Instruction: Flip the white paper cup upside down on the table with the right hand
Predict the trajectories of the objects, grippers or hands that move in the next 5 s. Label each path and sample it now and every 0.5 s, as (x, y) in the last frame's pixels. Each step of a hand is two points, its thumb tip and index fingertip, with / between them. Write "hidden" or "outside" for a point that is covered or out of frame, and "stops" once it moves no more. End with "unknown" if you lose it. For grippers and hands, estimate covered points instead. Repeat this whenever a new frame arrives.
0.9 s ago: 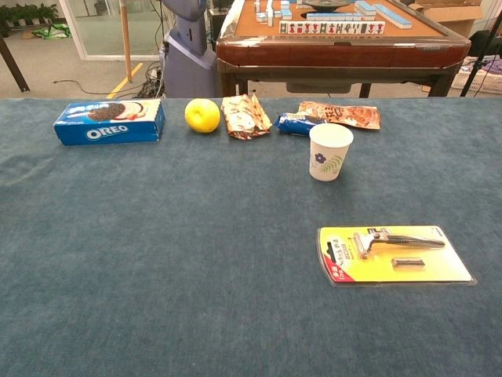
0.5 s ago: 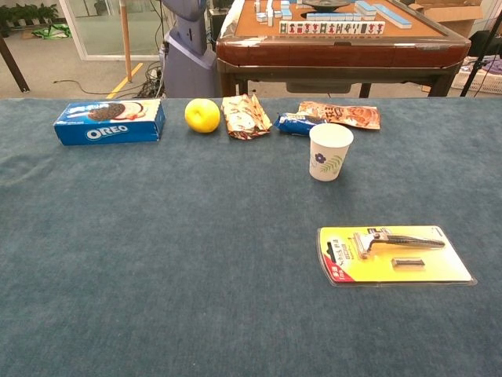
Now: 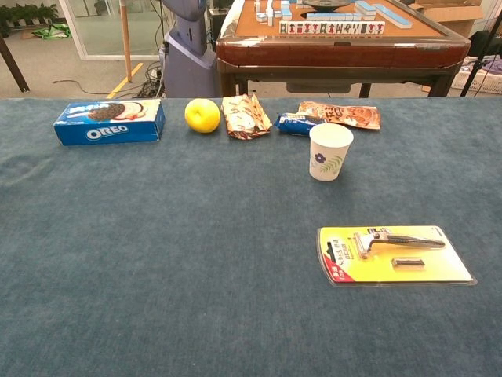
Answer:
white paper cup with floral print: (329, 152) (329, 152) (329, 152) (329, 152) (329, 151) (329, 146) (329, 144) (316, 162) (308, 173) stops
right robot hand: outside (426, 142)/(391, 83) (367, 150)/(338, 98) (335, 157)/(313, 113) (329, 156)/(311, 124) (329, 149)/(316, 124) (334, 149)/(310, 134) (328, 168)/(283, 132) (331, 173)/(281, 118) (344, 180)/(307, 131) (338, 189)/(312, 151)

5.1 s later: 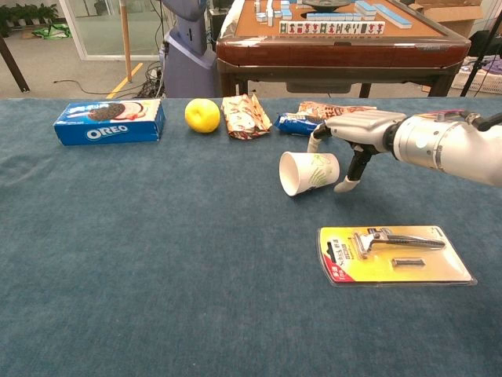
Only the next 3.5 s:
white paper cup with floral print: (308, 173) (311, 170) (318, 157) (310, 157) (298, 170) stops
right robot hand: (336, 190)/(311, 155) (331, 177)/(311, 151) (341, 156)/(310, 137) (342, 153)/(287, 128) (338, 156)/(278, 112) (359, 149)/(323, 82) (438, 138)/(410, 62) outside

